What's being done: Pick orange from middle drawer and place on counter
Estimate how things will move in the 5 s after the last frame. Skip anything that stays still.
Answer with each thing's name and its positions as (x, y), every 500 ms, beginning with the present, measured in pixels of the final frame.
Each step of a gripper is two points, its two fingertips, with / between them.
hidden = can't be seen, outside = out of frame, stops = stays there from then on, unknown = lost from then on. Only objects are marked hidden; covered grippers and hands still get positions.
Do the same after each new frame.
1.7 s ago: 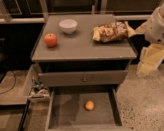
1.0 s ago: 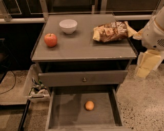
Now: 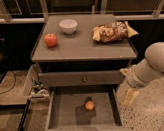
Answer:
robot gripper with yellow fingers: (120, 70)/(125, 105) (119, 73)/(125, 107) (114, 81)/(118, 113) (108, 90)/(111, 120) (104, 96)/(108, 124) (104, 97)/(106, 125) (103, 96)/(104, 123) (100, 94)/(100, 120) (93, 95)/(93, 119) (88, 96)/(88, 119) (87, 98)/(87, 116)

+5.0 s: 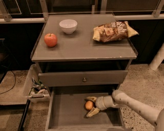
orange: (89, 105) (89, 106) (89, 107) (90, 108) (94, 109) (98, 102) (101, 95) (103, 90) (104, 91) (104, 84) (102, 67)
robot gripper with yellow fingers: (87, 98)/(87, 116) (86, 100)/(86, 114) (86, 102)/(86, 111) (87, 103)/(87, 112) (90, 104)/(90, 114) (94, 96)/(94, 107) (97, 89)/(97, 99) (99, 84)/(98, 95) (100, 84)/(99, 96) (99, 77)/(99, 91) (95, 60)/(96, 75)

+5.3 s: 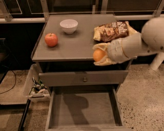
orange: (100, 56) (95, 43) (91, 40) (85, 34) (81, 34) (79, 35) (76, 37) (75, 39) (75, 40) (75, 40) (78, 39)
robot gripper with yellow fingers: (93, 48)/(94, 63) (88, 36)/(90, 52) (84, 32)/(86, 48) (78, 28)/(80, 42) (75, 27)/(77, 40) (74, 29)/(75, 41) (71, 31)/(71, 43) (70, 33)/(71, 44) (70, 34)/(70, 45) (71, 33)/(71, 48) (74, 26)/(75, 55)

